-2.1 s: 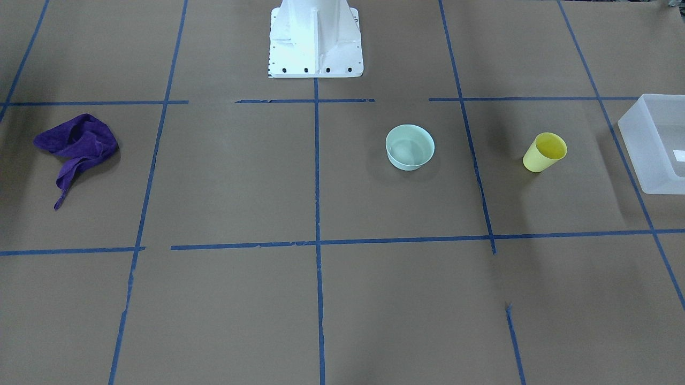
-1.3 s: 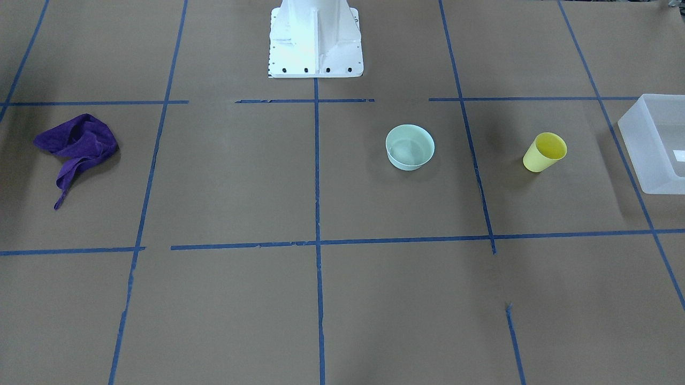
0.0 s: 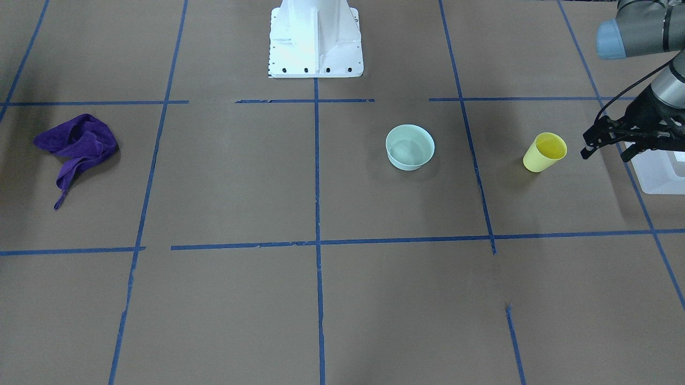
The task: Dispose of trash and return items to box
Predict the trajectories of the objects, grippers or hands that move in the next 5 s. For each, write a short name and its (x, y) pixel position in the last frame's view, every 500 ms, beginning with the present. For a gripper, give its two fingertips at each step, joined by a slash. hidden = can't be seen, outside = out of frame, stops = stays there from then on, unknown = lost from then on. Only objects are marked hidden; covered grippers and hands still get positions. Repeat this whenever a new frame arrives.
yellow cup: (545, 152) (545, 152) (545, 152) (544, 152) (544, 153) (551, 150) (565, 143) (579, 137) (627, 139) hidden hidden
robot's left gripper: (615, 163)/(579, 160) (580, 154)/(548, 152) (570, 153)/(539, 152) (571, 158)/(544, 158) (555, 161)/(553, 161) (551, 151)/(550, 151) (558, 140)/(557, 139) (587, 139)/(586, 138) (645, 141)/(644, 140) outside outside
robot's right gripper: outside outside outside outside outside outside outside outside (35, 182)/outside (62, 180)/(20, 181) (69, 178)/(28, 179)

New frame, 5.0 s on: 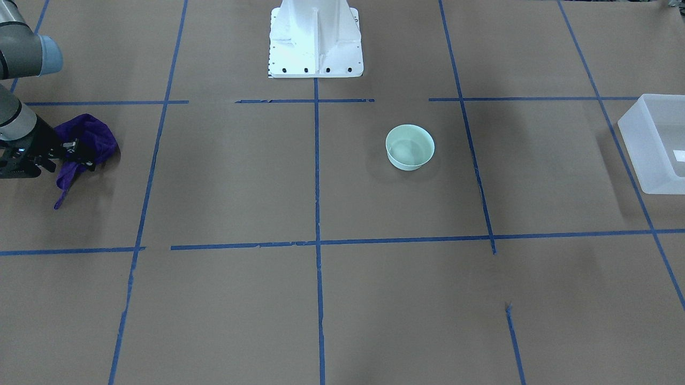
purple cloth: (78, 147) (79, 147) (80, 148) (65, 143) (44, 141) (18, 144) (4, 148) (3, 151) (2, 154) (1, 154) hidden
robot's left gripper: outside outside outside outside outside outside (679, 143)/(678, 143) (682, 148)/(669, 146) outside/(665, 143) outside/(673, 129) outside
robot's right gripper: (69, 178)/(28, 179) (62, 179)/(46, 180) (44, 173)/(42, 173) (10, 140)/(7, 140) outside outside outside outside outside outside outside

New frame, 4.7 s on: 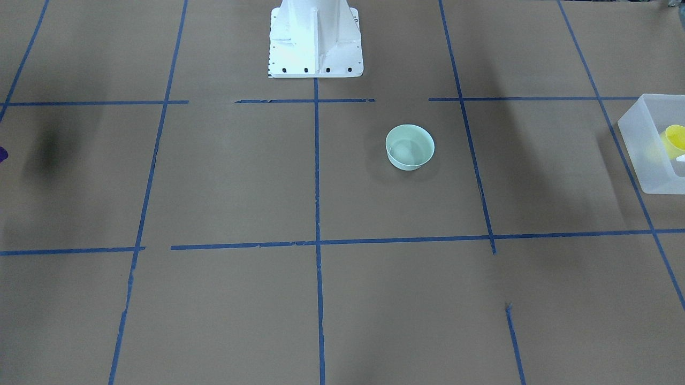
pale green bowl: (410, 147) (410, 147) (410, 147) (410, 147) (410, 147) (410, 147) (410, 147) (410, 147) (410, 147) (404, 139) (395, 128)
robot's left gripper: outside/(683, 122) outside (674, 159)/(635, 155) (534, 174)/(501, 171) (490, 176)/(458, 172) (471, 172)/(439, 168) (451, 166)/(419, 162) (436, 160)/(405, 157) (431, 157)/(403, 156) (416, 156)/(413, 156) (412, 135)/(412, 135)

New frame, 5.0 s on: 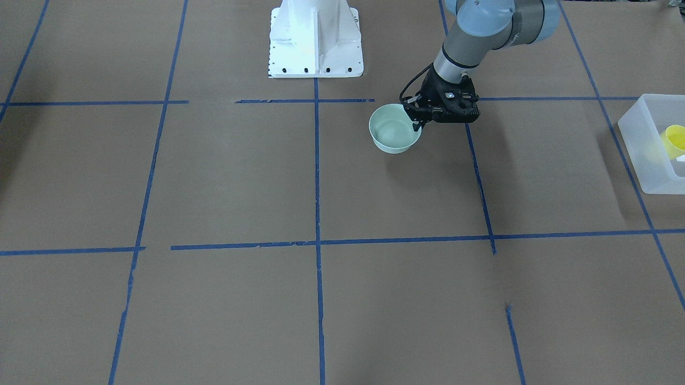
pale green bowl: (395, 128) (410, 126) (454, 136) hidden hidden hidden hidden hidden hidden hidden hidden
robot's left gripper: (412, 135)/(412, 135) (431, 130)/(430, 130) (477, 139)/(476, 138) (555, 150)/(554, 150) outside outside outside outside outside outside outside

